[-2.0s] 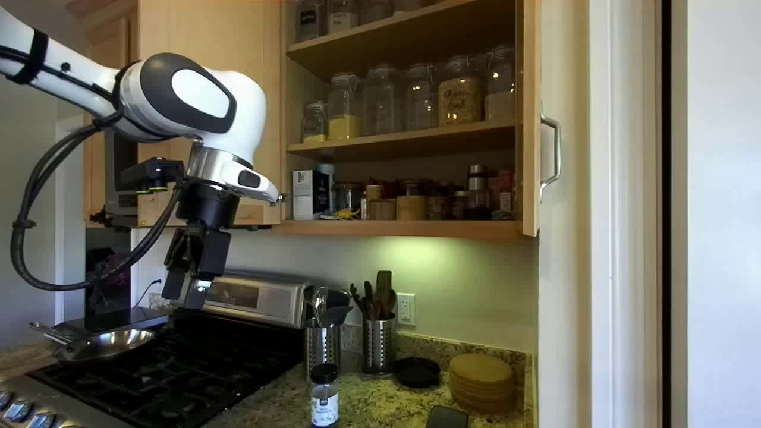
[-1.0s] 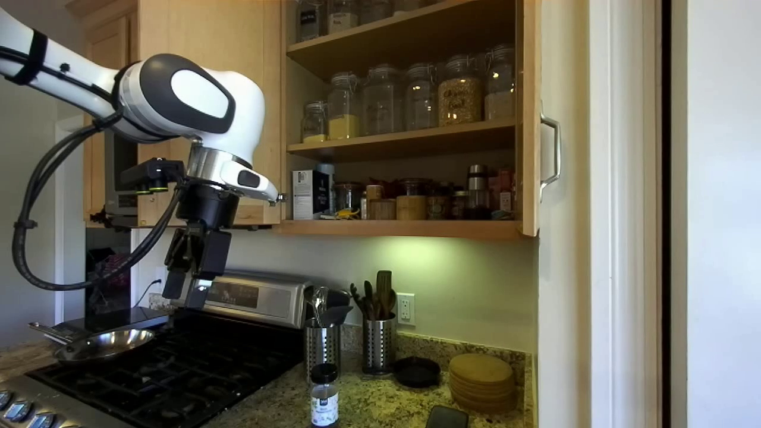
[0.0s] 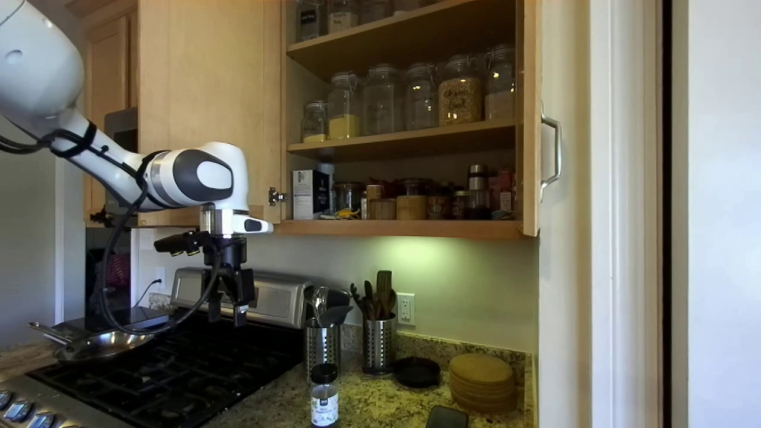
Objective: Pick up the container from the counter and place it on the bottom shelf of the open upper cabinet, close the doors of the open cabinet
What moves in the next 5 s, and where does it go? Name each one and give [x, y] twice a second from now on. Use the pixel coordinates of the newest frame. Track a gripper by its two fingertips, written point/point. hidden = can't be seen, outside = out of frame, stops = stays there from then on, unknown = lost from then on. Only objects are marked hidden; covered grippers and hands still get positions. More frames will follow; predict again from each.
gripper: [241, 325]/[218, 321] [245, 322]/[221, 318] [250, 336]/[232, 328] [263, 361]/[246, 351] [271, 368]/[253, 358] [280, 369]/[262, 359] [298, 391]/[279, 378] [307, 406]/[288, 390] [323, 403]/[303, 385] [329, 394]/[307, 378] [335, 369]/[311, 358]

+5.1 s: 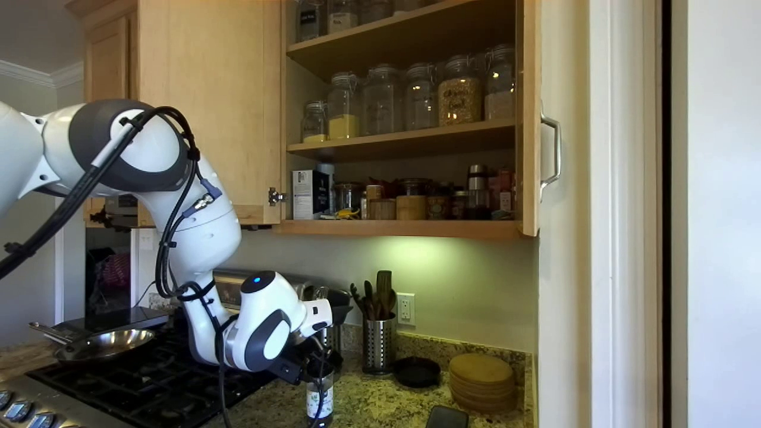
spice jar with black lid: [320, 395] [320, 395] [315, 395] [318, 396] [320, 396] [325, 398] [335, 402] [333, 401] [329, 384] [330, 347] [338, 311]
gripper: [337, 369]/[313, 358] [337, 372]/[312, 362] [328, 377]/[302, 367] [328, 382]/[303, 371] [337, 379]/[314, 369] [337, 382]/[318, 374] [351, 390]/[333, 382] [348, 386]/[330, 381] [344, 370]/[327, 365] [345, 336]/[329, 328] [354, 303]/[337, 295]

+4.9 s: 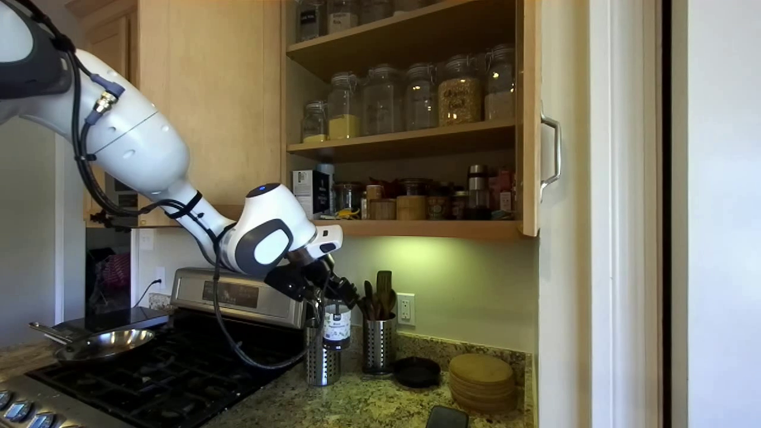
spice jar with black lid: [337, 316] [345, 279] [340, 243] [332, 209] [328, 191] [327, 183] [324, 186] [335, 193] [346, 194] [357, 196] [360, 196]
gripper: [352, 307]/[336, 300] [360, 269]/[343, 264] [355, 229]/[339, 228] [346, 193]/[332, 195] [341, 174]/[326, 175] [340, 169]/[326, 169] [336, 175]/[321, 174] [347, 182]/[333, 181] [355, 184]/[341, 184] [370, 194]/[351, 194] [372, 188]/[353, 189]

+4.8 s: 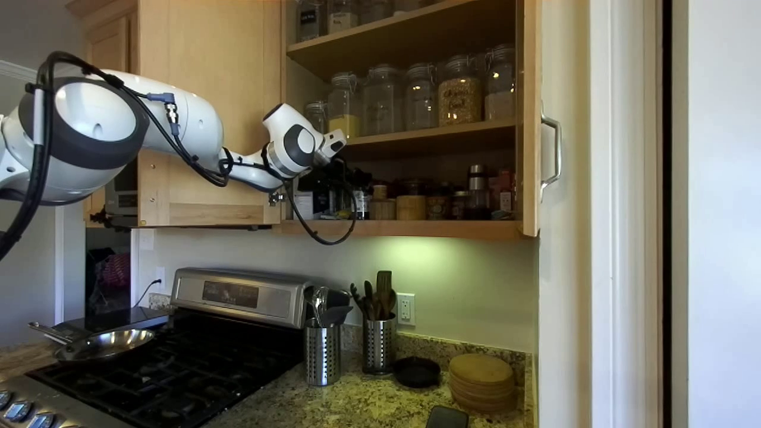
gripper: [372, 192]/[353, 193] [372, 183]/[353, 186] [361, 166]/[344, 172] [361, 202]/[343, 205] [347, 257]/[329, 256] [331, 305]/[312, 301] [329, 313]/[310, 309] [314, 298]/[288, 294] [284, 271]/[252, 267] [271, 253]/[236, 249] [252, 243]/[215, 240]

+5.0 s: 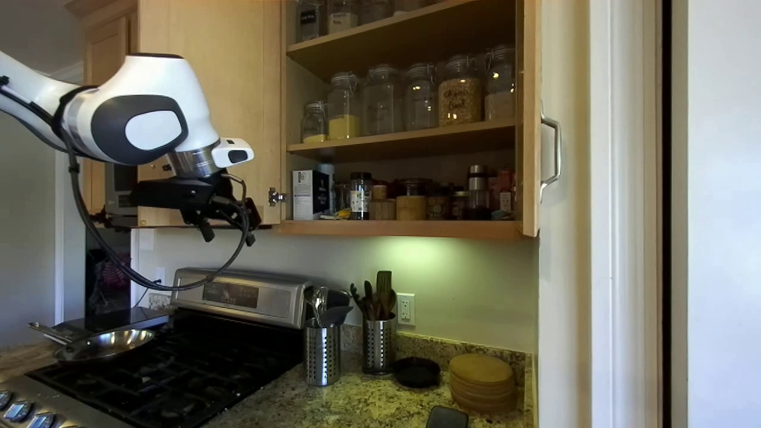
light wooden cabinet door: [210, 111] [210, 111] [210, 111] [210, 111] [210, 111] [210, 111] [211, 111] [214, 111] [225, 111] [247, 111] [277, 111]
gripper: [252, 243]/[215, 240] [214, 220]/[171, 217] [179, 206]/[133, 202] [149, 185]/[100, 182] [159, 183]/[115, 180] [171, 184]/[130, 183] [184, 179]/[145, 180] [194, 178]/[157, 184] [211, 173]/[176, 183] [267, 161]/[235, 178] [304, 157]/[276, 178]

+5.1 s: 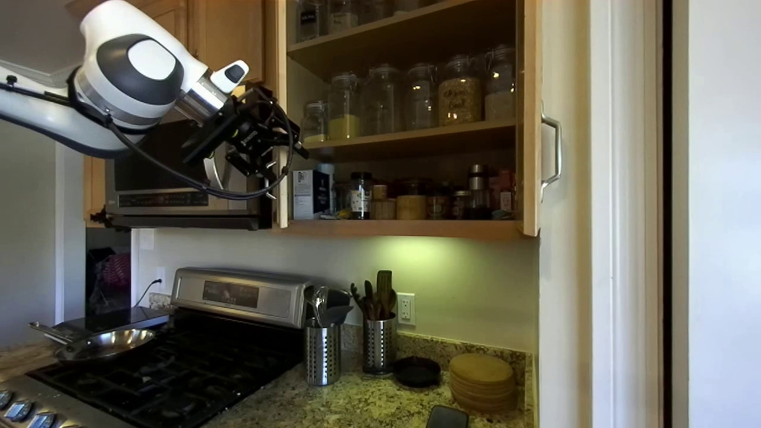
light wooden cabinet door: [281, 111] [295, 111] [307, 111] [311, 111] [313, 111] [315, 111] [318, 111] [320, 111] stops
gripper: [307, 156]/[278, 178] [332, 169]/[304, 195] [338, 204]/[307, 229] [285, 250]/[248, 258] [285, 252]/[248, 259] [349, 256]/[313, 269] [407, 245]/[373, 261] [454, 219]/[419, 243] [500, 195]/[449, 221] [542, 177]/[473, 202] [536, 191]/[466, 203]

